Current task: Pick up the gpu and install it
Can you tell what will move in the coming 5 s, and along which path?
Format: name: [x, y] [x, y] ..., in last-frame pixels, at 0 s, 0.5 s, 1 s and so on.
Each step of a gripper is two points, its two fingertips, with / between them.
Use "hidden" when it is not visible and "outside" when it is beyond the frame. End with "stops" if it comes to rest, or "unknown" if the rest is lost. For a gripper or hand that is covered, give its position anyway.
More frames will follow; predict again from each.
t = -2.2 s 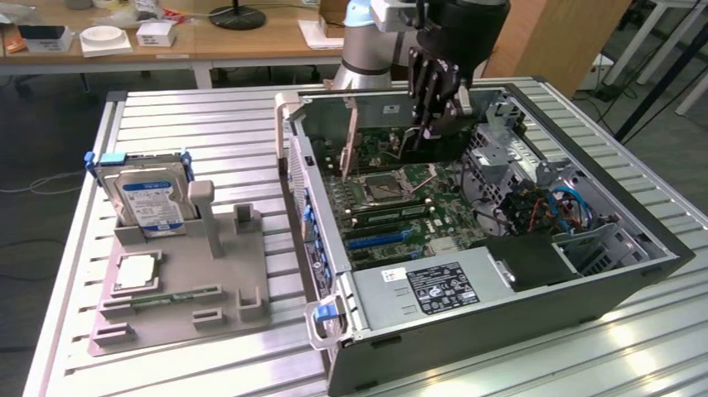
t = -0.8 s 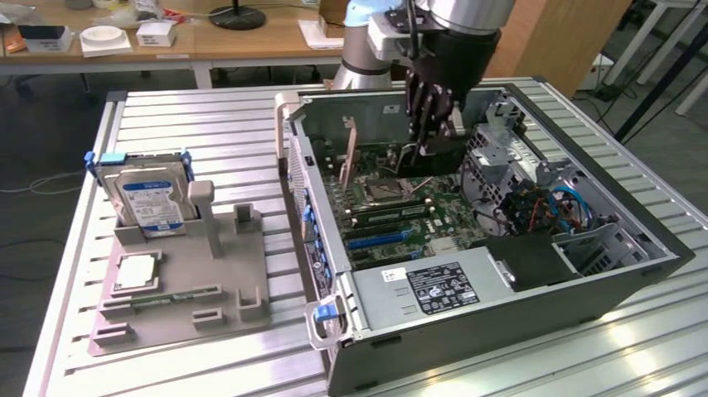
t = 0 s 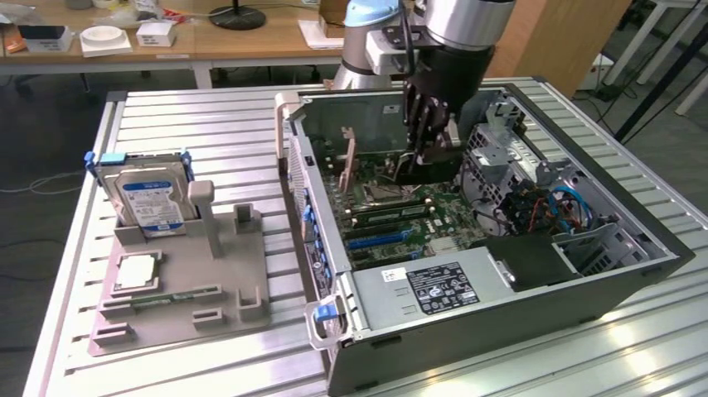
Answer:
black graphics card: [403, 170] [402, 176] [400, 181] [400, 186] [399, 188] [399, 190] [398, 193] [397, 198] [394, 206] [392, 210] [391, 214]
gripper: [410, 164]/[415, 173] [409, 169]/[413, 178] [408, 174]/[412, 183] [407, 180]/[411, 188] [407, 182]/[411, 191] [406, 183]/[411, 191] [407, 187]/[412, 196] [406, 194]/[410, 203] [398, 201]/[402, 210] [396, 205]/[400, 214] [394, 209]/[398, 218]

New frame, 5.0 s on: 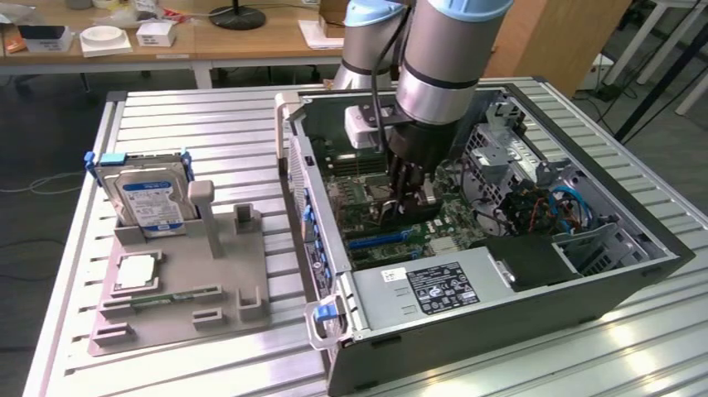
black graphics card: [391, 214] [390, 216] [388, 218] [386, 220] [384, 222] [383, 224] stops
gripper: [394, 209]/[398, 218] [393, 210]/[398, 219] [390, 211]/[394, 220] [389, 215]/[393, 224] [386, 216]/[390, 225] [385, 217]/[389, 226] stops

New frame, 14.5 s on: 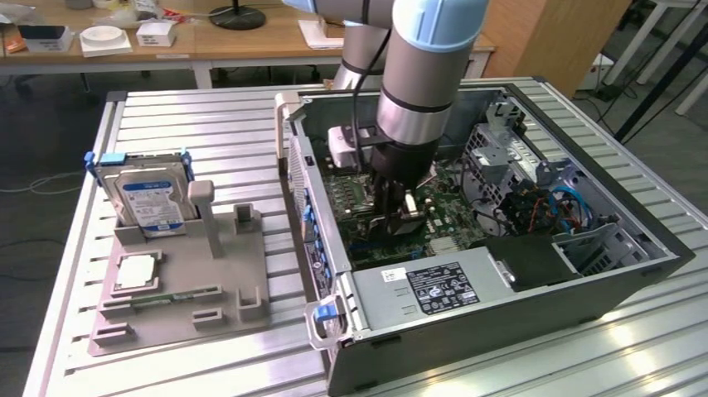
gripper: [379, 214]/[388, 236] [381, 206]/[390, 228] [382, 203]/[391, 225] [382, 203]/[391, 225] [384, 208]/[389, 220] [386, 214]/[386, 214] [386, 214]/[386, 214] [387, 214]/[387, 214] [389, 214]/[389, 214] stops

